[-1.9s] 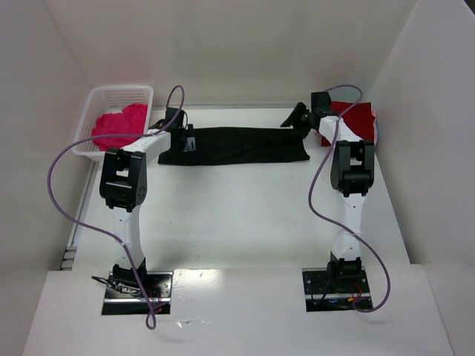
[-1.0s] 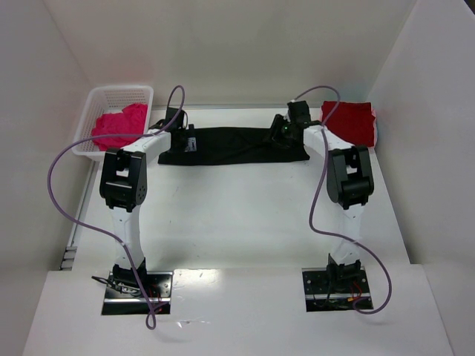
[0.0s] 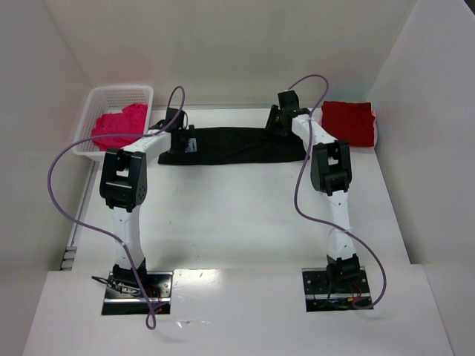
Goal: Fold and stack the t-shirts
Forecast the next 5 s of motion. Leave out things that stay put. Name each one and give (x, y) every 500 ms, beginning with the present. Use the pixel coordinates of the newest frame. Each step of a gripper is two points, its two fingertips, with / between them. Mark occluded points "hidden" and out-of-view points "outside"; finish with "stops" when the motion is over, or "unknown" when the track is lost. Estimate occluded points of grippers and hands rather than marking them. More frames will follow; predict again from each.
robot's right gripper: (265, 131)/(273, 134) (281, 124)/(295, 129) (280, 140)/(291, 144) (270, 131)/(281, 134) (269, 125)/(280, 128) (274, 127)/(287, 130) (274, 136)/(287, 139) (272, 132)/(285, 135) (264, 119)/(276, 124) (267, 124)/(278, 128) (263, 144)/(273, 146)

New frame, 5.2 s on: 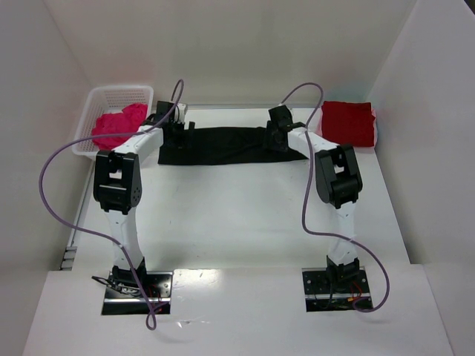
black t-shirt: (233, 146) (233, 146) (233, 146) (233, 148) (232, 153) (234, 164) (240, 182) (249, 195) (252, 199) stops
robot's left gripper: (170, 144)/(190, 147) (181, 132)/(197, 143) (185, 134)/(198, 147) (187, 145)/(199, 159) (192, 154)/(204, 169) (203, 172)/(215, 187) (223, 197)/(234, 214) (237, 217)/(247, 234) (233, 225)/(245, 242) (229, 189)/(249, 205) (202, 164)/(229, 173)
robot's right gripper: (267, 147)/(277, 149) (270, 151)/(281, 153) (274, 150)/(285, 153) (270, 144)/(281, 147) (268, 140)/(279, 143) (266, 137)/(277, 140) (266, 137)/(277, 140) (266, 141)/(278, 144) (267, 140)/(278, 142) (278, 124)/(296, 128) (274, 147)/(294, 152)

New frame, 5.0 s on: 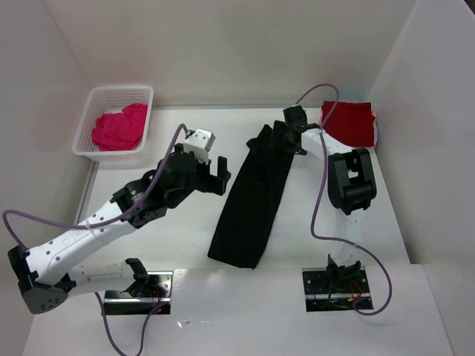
black t-shirt: (252, 200) (251, 203) (249, 196) (246, 192) stops
robot's left gripper: (204, 165)/(230, 174) (196, 163)/(224, 171) (194, 164)/(222, 172) (193, 165)/(220, 173) (205, 173)/(230, 182) (233, 199)/(253, 209) (232, 222)/(251, 227) (237, 234)/(253, 236) (243, 241)/(251, 241) (245, 247)/(246, 247) (240, 251)/(242, 251)
robot's right gripper: (274, 148)/(295, 152) (264, 146)/(285, 149) (252, 140)/(272, 141) (229, 136)/(249, 136) (246, 118)/(268, 119) (261, 136)/(283, 139) (258, 147)/(279, 149) (249, 144)/(268, 147) (239, 144)/(252, 146) (239, 149)/(245, 149) (240, 150)/(245, 151)

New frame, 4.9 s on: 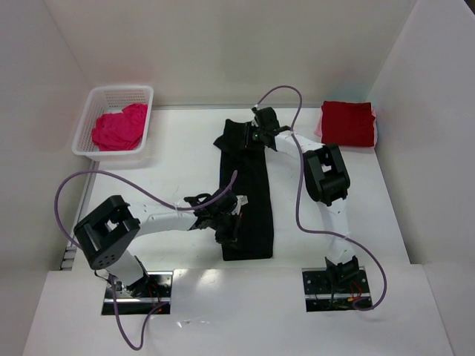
robot's left gripper: (243, 250)/(243, 250) (234, 243)/(249, 245) (235, 245)/(239, 246) (240, 246)/(240, 246) (244, 253)/(244, 253) (239, 256)/(247, 257) (229, 229)/(250, 232) (210, 211)/(232, 209) (213, 228)/(235, 225) (217, 240)/(239, 237) (216, 248)/(238, 245)
robot's right gripper: (239, 148)/(244, 149) (240, 150)/(245, 151) (240, 150)/(245, 151) (240, 148)/(244, 148) (239, 146)/(243, 146) (238, 145)/(242, 145) (237, 121)/(257, 124) (268, 164)/(289, 169) (264, 208)/(284, 215) (263, 231)/(281, 237) (265, 244)/(278, 248)

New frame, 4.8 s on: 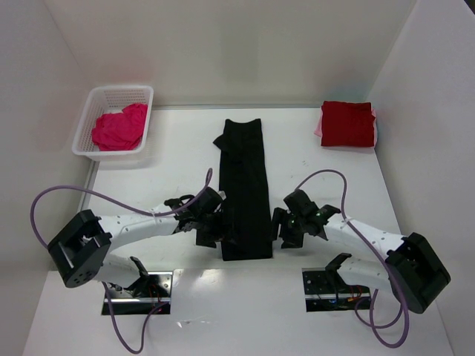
black t-shirt: (245, 191) (245, 191) (245, 191) (244, 190) (241, 180) (243, 169) (244, 166) stops
robot's left gripper: (217, 246)/(239, 243) (215, 252)/(234, 250) (221, 254)/(233, 252) (228, 258)/(228, 258) (226, 242)/(226, 242) (220, 197)/(220, 197) (224, 183)/(224, 183) (223, 178)/(223, 178) (219, 172)/(228, 171) (210, 166)/(223, 162) (219, 179)/(231, 178)
robot's right gripper: (266, 241)/(281, 246) (263, 249)/(272, 252) (265, 250)/(268, 251) (267, 250)/(267, 250) (255, 225)/(255, 225) (267, 184)/(267, 184) (265, 178)/(265, 178) (265, 170)/(265, 170) (260, 164)/(269, 168) (257, 149)/(269, 155) (267, 164)/(267, 164)

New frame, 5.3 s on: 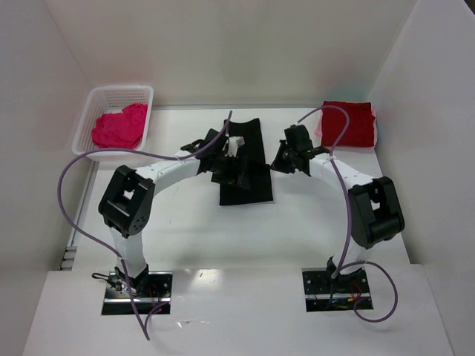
black t-shirt: (243, 163) (244, 162) (240, 158) (239, 154) stops
robot's left gripper: (231, 185)/(249, 187) (237, 183)/(257, 183) (230, 173)/(252, 172) (227, 163)/(248, 162) (224, 151)/(245, 148) (202, 138)/(224, 136) (204, 178)/(224, 177) (207, 189)/(226, 188) (210, 188)/(225, 187) (214, 188)/(222, 187) (218, 188)/(218, 188)
robot's right gripper: (272, 167)/(272, 168) (282, 163)/(284, 164) (284, 167)/(287, 169) (286, 168)/(288, 169) (287, 170)/(290, 171) (274, 169)/(284, 174) (255, 167)/(269, 173) (253, 175)/(265, 179) (254, 181)/(265, 185) (256, 189)/(261, 190) (257, 190)/(257, 190)

